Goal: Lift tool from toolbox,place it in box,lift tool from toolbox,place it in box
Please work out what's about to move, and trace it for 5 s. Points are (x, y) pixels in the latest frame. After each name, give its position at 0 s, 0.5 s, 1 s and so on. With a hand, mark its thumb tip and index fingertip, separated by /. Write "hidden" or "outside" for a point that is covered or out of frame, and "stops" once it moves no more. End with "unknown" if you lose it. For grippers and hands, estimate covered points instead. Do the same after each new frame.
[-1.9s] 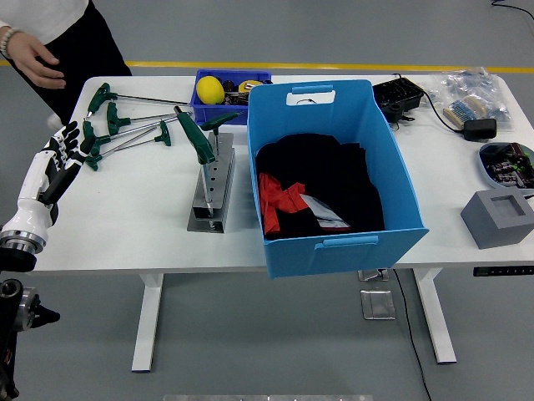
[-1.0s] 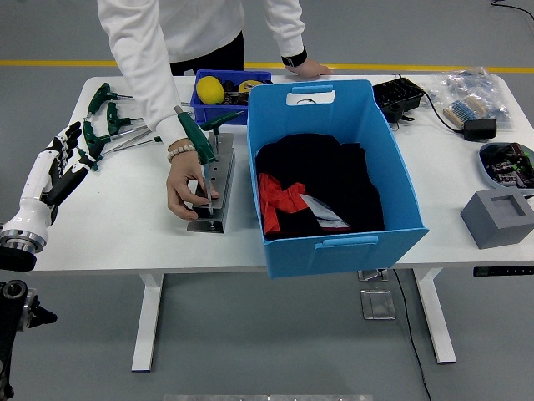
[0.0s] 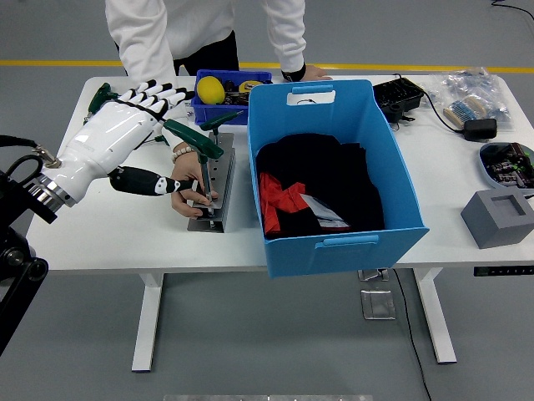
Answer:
large green T-handle hex key: (199, 156) (199, 156) (199, 156) (199, 157) (199, 157) (199, 157) (199, 156) (200, 149) (202, 146) (204, 147) (207, 136)
left robot hand: (194, 184)/(194, 94) (204, 185)/(233, 111) (189, 191)/(220, 139) (198, 185)/(217, 141) (198, 183)/(210, 142) (203, 181)/(204, 142) (215, 176)/(204, 142) (221, 167)/(206, 136) (222, 155)/(206, 134) (216, 153)/(208, 135) (216, 141)/(211, 122)
human hand on the left: (217, 195)/(209, 203) (217, 195)/(209, 203) (217, 195)/(209, 203) (217, 195)/(209, 203) (217, 195)/(209, 203) (217, 195)/(209, 203) (217, 194)/(207, 204) (198, 175)/(188, 191) (222, 139)/(198, 165) (229, 151)/(205, 173) (230, 151)/(215, 160)

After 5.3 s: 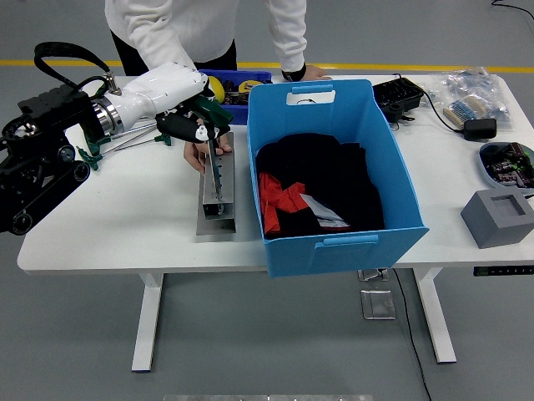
large green T-handle hex key: (209, 129) (212, 128) (218, 132) (225, 115) (242, 83) (278, 79) (314, 131) (329, 163) (311, 178) (330, 170) (330, 170)
small green T-handle hex key: (215, 122) (220, 113) (217, 127) (217, 130) stops
perforated metal tool stand: (216, 182) (224, 175) (222, 185) stops
left robot hand: (216, 134)/(213, 114) (219, 134)/(215, 114) (226, 136)/(223, 117) (231, 119)/(228, 98) (247, 86)/(244, 62) (284, 81)/(283, 57) (319, 133)/(321, 111) (340, 158)/(342, 134) (344, 149)/(348, 121) (343, 137)/(349, 106) (300, 126)/(302, 93)
human hand on the left: (230, 150)/(221, 152) (236, 140)/(227, 143) (233, 153)/(223, 156) (230, 154)/(222, 157) stops

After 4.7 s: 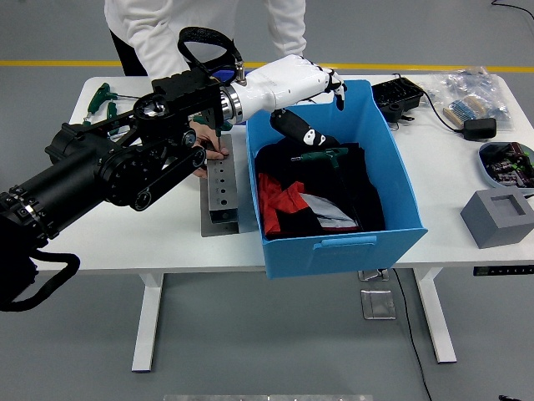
small green T-handle hex key: (215, 134) (214, 134) (214, 135) (215, 137) (215, 138) (215, 138) (216, 138) (219, 137) (222, 133) (229, 122) (251, 89)
left robot hand: (331, 141)/(340, 109) (279, 115)/(276, 82) (234, 127)/(219, 109) (202, 130)/(201, 131) (197, 127)/(207, 144) (191, 125)/(211, 146) (200, 121)/(217, 141) (207, 110)/(222, 134) (211, 103)/(225, 130) (214, 88)/(230, 117) (231, 50)/(254, 80)
human hand on the left: (229, 153)/(223, 157) (227, 153)/(223, 157) (226, 156)/(222, 160) (227, 157)/(223, 162) (228, 159)/(224, 163) (228, 159)/(224, 163) (228, 159)/(224, 163) (228, 158)/(223, 163) (230, 157)/(222, 163) (220, 164)/(210, 174) (180, 132)/(171, 147)

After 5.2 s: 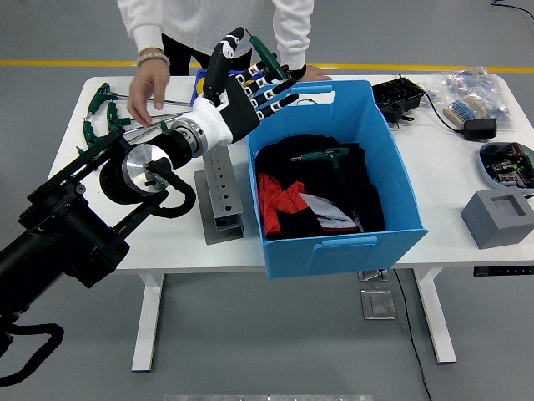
small green T-handle hex key: (264, 72) (344, 148) (323, 156) (316, 174) (314, 217) stops
left robot hand: (242, 30)/(269, 61) (354, 121)/(350, 144) (338, 150)/(334, 147) (336, 185)/(324, 161) (325, 186)/(314, 148) (339, 145)/(323, 106) (285, 99)/(272, 73) (197, 106)/(192, 94) (120, 122)/(116, 118) (99, 141)/(91, 140) (81, 131)/(79, 130)
human hand on the left: (159, 107)/(150, 123) outside (138, 25)/(151, 33) (33, 45)/(32, 53) outside outside outside outside outside outside outside
human hand on the right: (300, 80)/(322, 80) (292, 74)/(302, 75) outside outside outside outside outside outside outside outside outside

